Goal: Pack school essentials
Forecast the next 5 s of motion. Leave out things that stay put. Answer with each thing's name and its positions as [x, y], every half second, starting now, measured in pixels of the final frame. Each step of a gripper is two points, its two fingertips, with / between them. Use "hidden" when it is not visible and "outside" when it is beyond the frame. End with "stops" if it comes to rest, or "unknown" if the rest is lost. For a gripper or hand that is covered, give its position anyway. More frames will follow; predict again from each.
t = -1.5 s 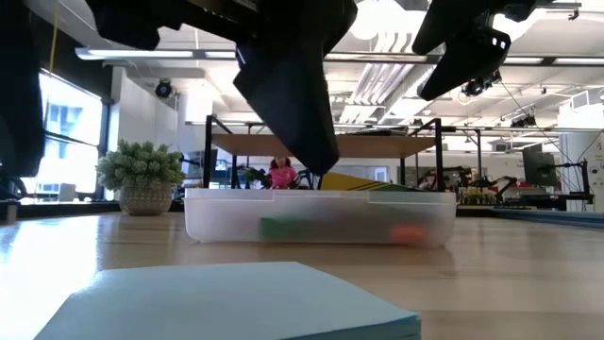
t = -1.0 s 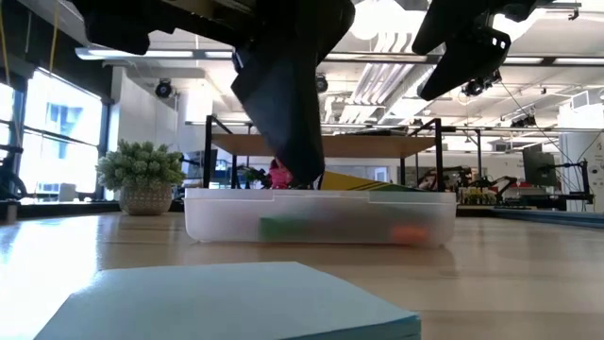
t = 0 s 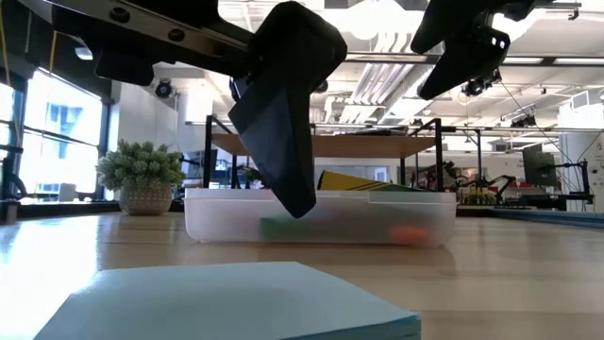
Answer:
blue sticky note pad: [222, 310] [201, 311] [179, 313] [155, 314] [124, 312] [109, 311] [112, 303] [103, 270] [93, 253] [110, 246] [197, 202]
robot's left gripper: [291, 210]/[30, 233] [307, 261]/[82, 320] [269, 285]/outside [253, 277]/outside [226, 268]/outside [215, 285]/outside [203, 301]/outside [182, 312]/outside [175, 313]/outside [193, 279]/outside [243, 221]/[120, 254]

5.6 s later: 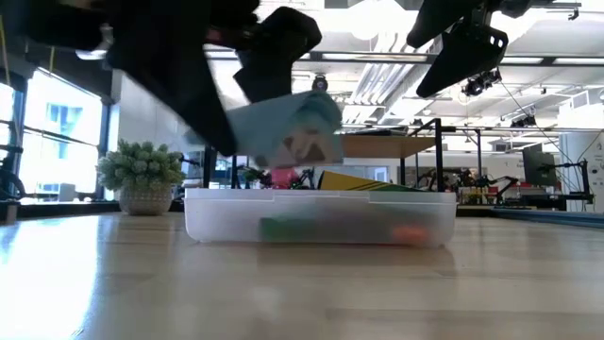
blue sticky note pad: [268, 130] [271, 133] [275, 135] [277, 137] [275, 138] [274, 140] [274, 144] [264, 196] [260, 217] stops
robot's left gripper: [283, 147]/[230, 158] [285, 160]/[251, 167] [291, 139]/[267, 142] [284, 146]/[266, 147] [282, 148]/[259, 149] [283, 149]/[261, 148] [281, 153]/[264, 147] [281, 155]/[262, 147] [280, 154]/[264, 148] [273, 137]/[236, 130] [248, 43]/outside

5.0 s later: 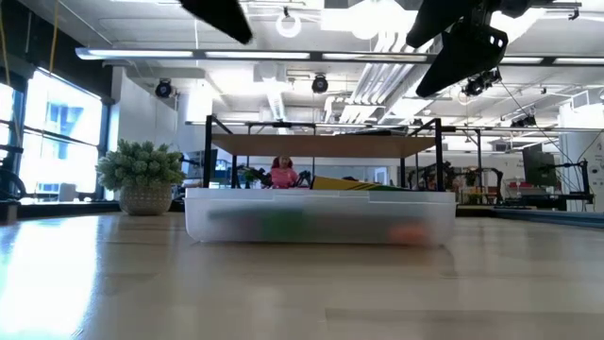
robot's left gripper: [248, 43]/outside outside [137, 4]/outside [111, 5]/outside outside outside [100, 17]/outside [93, 25]/outside [95, 59]/outside [131, 76]/[70, 49] [152, 77]/[109, 51]
robot's right gripper: [408, 47]/[420, 95] [408, 47]/[420, 95] [393, 68]/[404, 92] [391, 68]/[396, 87] outside outside outside/[491, 3] outside/[507, 35] [593, 4]/[507, 61] [522, 43]/[478, 77] [485, 67]/[464, 90]

